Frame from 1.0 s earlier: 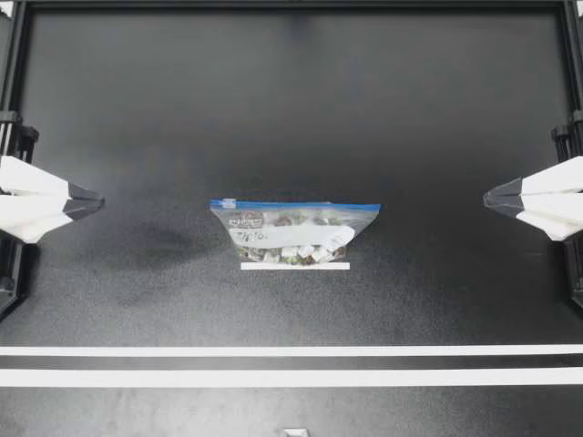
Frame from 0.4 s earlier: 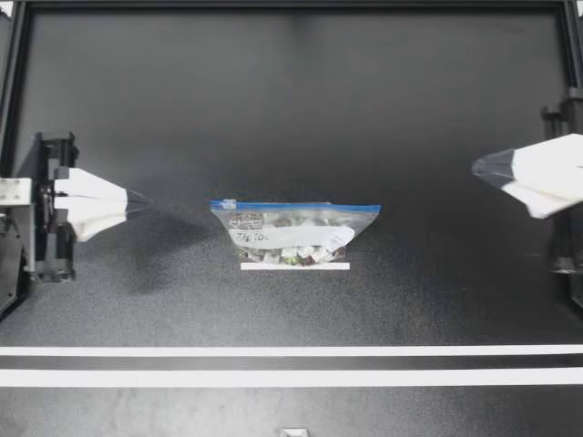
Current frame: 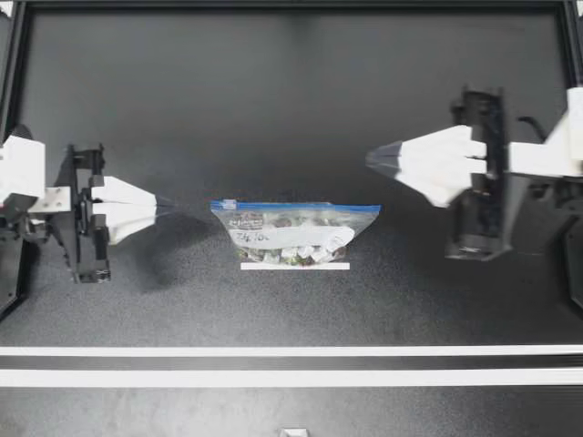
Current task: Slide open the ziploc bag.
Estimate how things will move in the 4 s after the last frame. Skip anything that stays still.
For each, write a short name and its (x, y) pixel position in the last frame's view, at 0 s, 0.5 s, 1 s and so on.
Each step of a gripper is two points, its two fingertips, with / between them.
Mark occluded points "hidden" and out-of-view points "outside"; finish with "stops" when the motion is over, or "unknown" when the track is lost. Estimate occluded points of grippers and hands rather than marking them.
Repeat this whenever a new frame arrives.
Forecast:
translucent zipper slider: (229, 204) (229, 204) (229, 204) (231, 207) (233, 209) (234, 211) (239, 211) (256, 212) hidden
robot's left gripper: (166, 198)/(167, 201) (192, 182)/(198, 222) (211, 184)/(216, 224) (215, 202)/(216, 207) (218, 206)/(218, 207) (218, 207)/(218, 208) (217, 208)/(217, 208) (215, 208)/(215, 208) (211, 209)/(211, 210)
robot's right gripper: (382, 155)/(382, 154) (286, 184)/(291, 134) (238, 203)/(242, 157) (237, 210)/(241, 165) (242, 225)/(245, 181) (238, 229)/(241, 186) (244, 218)/(245, 199) (280, 213)/(280, 205) (348, 211)/(348, 204)

